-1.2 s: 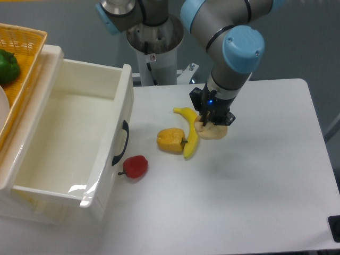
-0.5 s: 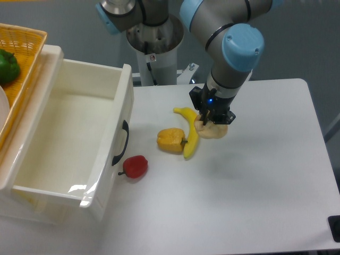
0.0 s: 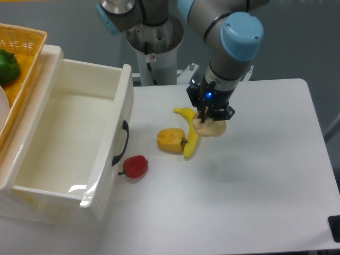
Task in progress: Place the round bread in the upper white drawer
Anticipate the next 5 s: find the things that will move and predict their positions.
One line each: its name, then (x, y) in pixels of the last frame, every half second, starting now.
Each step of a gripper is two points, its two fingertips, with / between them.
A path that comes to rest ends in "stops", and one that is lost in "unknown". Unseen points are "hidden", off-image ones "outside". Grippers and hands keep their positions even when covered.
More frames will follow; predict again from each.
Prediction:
round bread roll: (210, 125) (193, 121) (168, 118) (139, 118) (114, 119) (95, 118) (84, 120) (77, 138) (96, 159) stops
gripper: (205, 119)/(200, 116) (189, 115)/(183, 112) (165, 111)/(158, 109) (134, 113)/(127, 111) (107, 114)/(100, 110) (92, 114)/(82, 109) (90, 117)/(70, 104) (90, 116)/(65, 101) (108, 119)/(74, 101) (145, 118)/(111, 105) (172, 119)/(140, 106)

